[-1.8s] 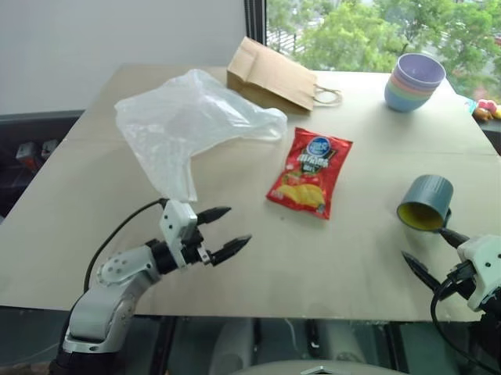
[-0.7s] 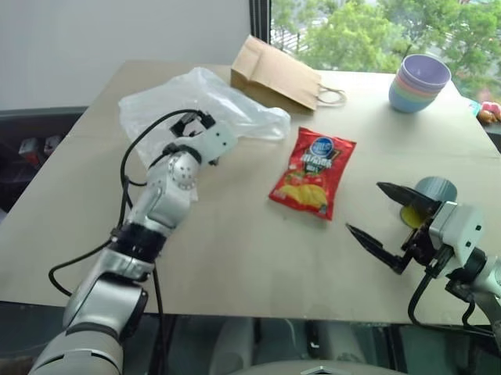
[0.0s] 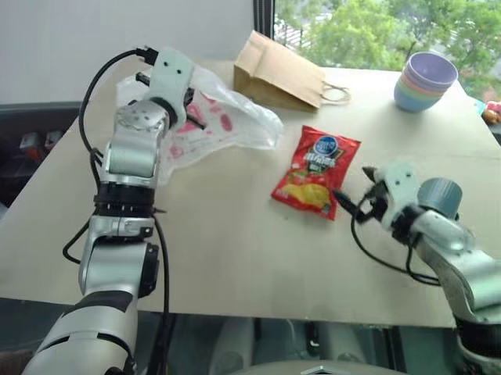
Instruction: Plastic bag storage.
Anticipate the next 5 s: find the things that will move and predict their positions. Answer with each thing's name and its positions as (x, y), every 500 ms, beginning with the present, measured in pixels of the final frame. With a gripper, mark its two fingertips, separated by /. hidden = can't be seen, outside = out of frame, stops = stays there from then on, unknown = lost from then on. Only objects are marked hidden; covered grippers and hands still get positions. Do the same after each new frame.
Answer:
translucent white plastic bag: (198, 124) (207, 129) (207, 131) (207, 131) (208, 131) (211, 131) (221, 136) (225, 149) (230, 162) (236, 165) (243, 168)
red bag of chips: (312, 172) (312, 173) (308, 172) (305, 173) (306, 173) (299, 178) (272, 193) (263, 189) (267, 167) (246, 165) (225, 162)
left gripper: (182, 86)/(186, 90) (200, 82)/(204, 86) (200, 85)/(204, 89) (201, 87)/(205, 91) (203, 87)/(207, 90) (208, 85)/(212, 89) (224, 87)/(227, 91) (236, 111)/(239, 114) (254, 137)/(256, 141) (260, 138)/(262, 142) (266, 140)/(268, 144)
right gripper: (332, 190)/(362, 167) (305, 165)/(329, 152) (305, 178)/(317, 171) (307, 187)/(311, 184) (310, 193)/(314, 190) (308, 201)/(311, 198) (288, 210)/(291, 206) (281, 200)/(283, 196) (283, 179)/(286, 175) (258, 171)/(262, 165) (233, 162)/(238, 156)

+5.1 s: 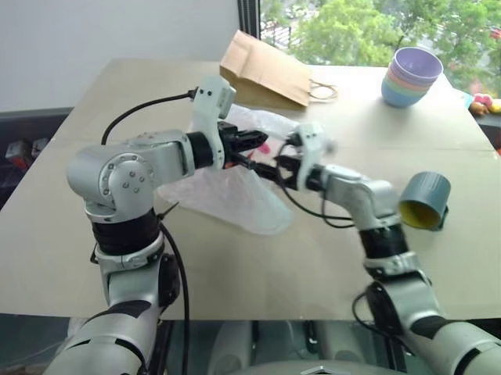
translucent white plastic bag: (241, 170) (245, 166) (250, 163) (248, 156) (247, 153) (250, 153) (250, 155) (256, 158) (282, 167) (292, 168) (292, 166)
red bag of chips: (225, 162) (228, 164) (231, 165) (226, 164) (226, 162) (234, 160) (240, 161) (249, 162) (279, 162) (291, 161) (292, 160)
gray-blue mug with yellow interior: (426, 203) (427, 203) (427, 203) (328, 156) (250, 155) (225, 181) (229, 191) (236, 194) (260, 195) (271, 192) (273, 190)
left gripper: (266, 134)/(268, 138) (268, 130)/(270, 133) (270, 126)/(271, 129) (283, 106)/(284, 109) (277, 103)/(279, 106) (264, 109)/(266, 112) (268, 114)/(270, 117) (268, 127)/(272, 132) (256, 182)/(265, 193) (246, 204)/(255, 220) (253, 232)/(263, 254)
right gripper: (246, 165)/(265, 155) (319, 185)/(333, 175) (392, 205)/(402, 195) (318, 164)/(325, 156) (251, 148)/(263, 139) (266, 146)/(280, 139) (296, 121)/(312, 108) (321, 115)/(325, 111) (370, 153)/(374, 149) (384, 173)/(388, 169) (379, 177)/(382, 173)

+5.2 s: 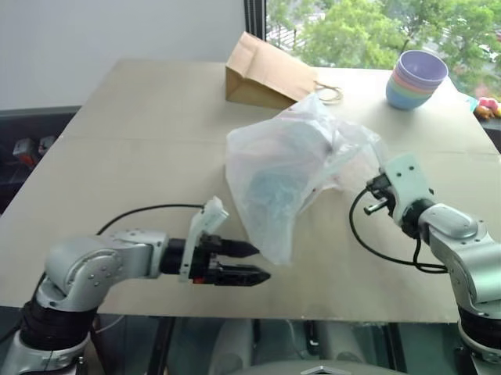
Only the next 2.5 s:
translucent white plastic bag: (293, 166) (294, 159) (295, 126) (295, 80) (303, 140) (297, 158)
red bag of chips: (293, 160) (296, 158) (303, 141) (302, 117) (303, 143) (297, 149)
gray-blue mug with yellow interior: (274, 190) (272, 181) (261, 146) (262, 118) (260, 130) (260, 133)
left gripper: (260, 251)/(272, 276) (290, 230)/(294, 234) (233, 94)/(236, 98) (206, 31)/(210, 31) (235, 162)/(241, 167) (196, 202)/(218, 222)
right gripper: (377, 177)/(381, 173) (376, 167)/(380, 163) (385, 94)/(388, 91) (414, 28)/(418, 27) (390, 158)/(398, 150) (369, 254)/(398, 228)

